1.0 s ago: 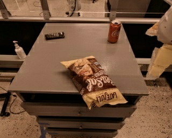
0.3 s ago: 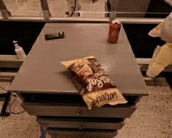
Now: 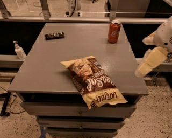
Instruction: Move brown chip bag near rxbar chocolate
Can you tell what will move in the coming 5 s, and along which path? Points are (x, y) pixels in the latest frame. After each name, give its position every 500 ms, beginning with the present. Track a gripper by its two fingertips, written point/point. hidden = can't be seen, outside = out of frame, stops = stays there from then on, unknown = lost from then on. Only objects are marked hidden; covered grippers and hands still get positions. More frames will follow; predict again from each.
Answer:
brown chip bag: (93, 81) (93, 81) (93, 81) (93, 81) (93, 79) (93, 77) (94, 74) (102, 52) (105, 45) (93, 37) (84, 29)
robot gripper with yellow fingers: (137, 75)/(143, 41) (113, 77)/(124, 52) (99, 80)/(112, 59) (90, 84)/(104, 65) (88, 83)/(99, 68) (89, 79)/(97, 69) (89, 76)/(94, 71) (97, 54)/(101, 49) (100, 46)/(104, 41) (89, 37)/(93, 33) (80, 29)/(84, 25)

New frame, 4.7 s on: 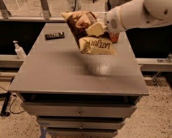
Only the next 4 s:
brown chip bag: (89, 33) (82, 26) (79, 23) (78, 22) (76, 24) (73, 27) (74, 29) stops
robot gripper with yellow fingers: (85, 33)/(89, 29) (78, 26)/(82, 23) (75, 23)/(79, 20) (74, 21)/(78, 18) (72, 23)/(76, 20) (70, 26)/(74, 22) (66, 28)/(75, 20) (63, 29)/(76, 18) (63, 28)/(77, 17)

